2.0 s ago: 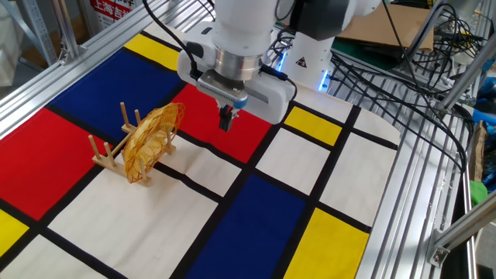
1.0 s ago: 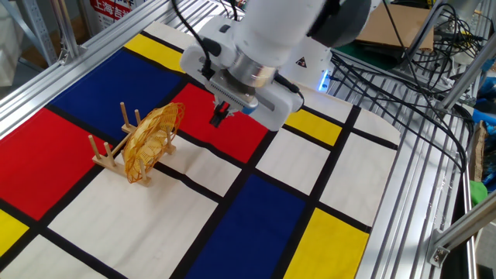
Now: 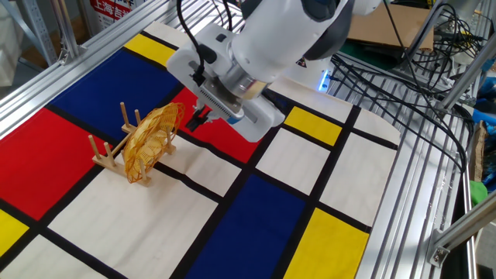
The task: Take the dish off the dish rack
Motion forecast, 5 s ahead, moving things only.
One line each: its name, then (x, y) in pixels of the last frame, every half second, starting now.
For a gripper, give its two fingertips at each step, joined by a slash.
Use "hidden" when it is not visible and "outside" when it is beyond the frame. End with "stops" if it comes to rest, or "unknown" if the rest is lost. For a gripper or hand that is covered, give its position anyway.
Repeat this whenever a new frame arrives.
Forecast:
gripper: (189, 127)/(189, 127) (182, 129)/(182, 129) (181, 128)/(181, 128) (183, 128)/(183, 128) (184, 127)/(184, 127) (178, 127)/(178, 128) (168, 129)/(168, 129) (162, 129)/(162, 129) (162, 129)/(162, 129) (162, 129)/(162, 129) (140, 114)/(169, 145)

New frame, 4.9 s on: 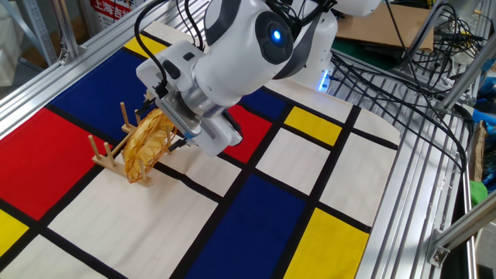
woven wicker dish: (153, 142) (153, 142) (153, 142) (153, 142) (153, 143) (153, 143) (153, 143) (153, 144) (146, 136) (140, 127) (144, 122)
gripper: (140, 115)/(168, 146) (139, 109)/(168, 137) (139, 109)/(168, 136) (137, 111)/(166, 137) (137, 111)/(166, 137) (137, 111)/(166, 137) (137, 111)/(166, 137) (150, 123)/(152, 125) (142, 109)/(143, 110) (135, 97)/(136, 99) (136, 92)/(137, 93)

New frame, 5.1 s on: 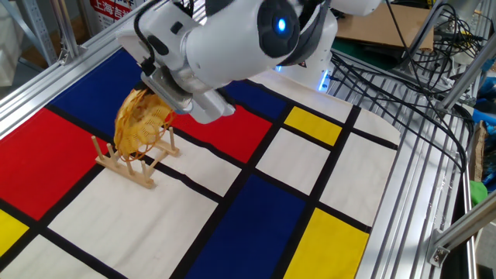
woven wicker dish: (145, 122) (158, 123) (174, 131) (191, 140) (208, 160) (213, 174) (221, 187) (234, 200) (244, 210) (249, 215) (250, 215)
gripper: (137, 90)/(138, 91) (142, 85)/(144, 86) (153, 91)/(155, 92) (170, 108)/(171, 109) (184, 130)/(185, 131) (191, 145)/(192, 146) (197, 157)/(198, 157) (209, 171)/(211, 172) (221, 183)/(222, 183) stops

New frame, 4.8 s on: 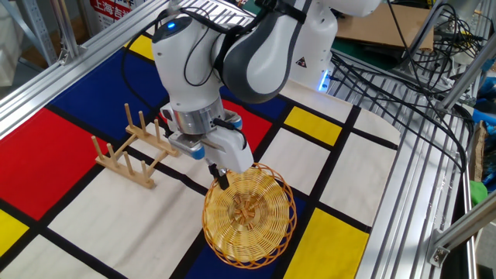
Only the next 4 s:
gripper: (222, 186)/(223, 186) (222, 185)/(224, 185) (223, 182)/(224, 183) (222, 181)/(224, 181) (225, 179)/(226, 180) (222, 184)/(223, 185) (223, 189)/(224, 190) (222, 195)/(223, 195) (220, 196)/(221, 196)

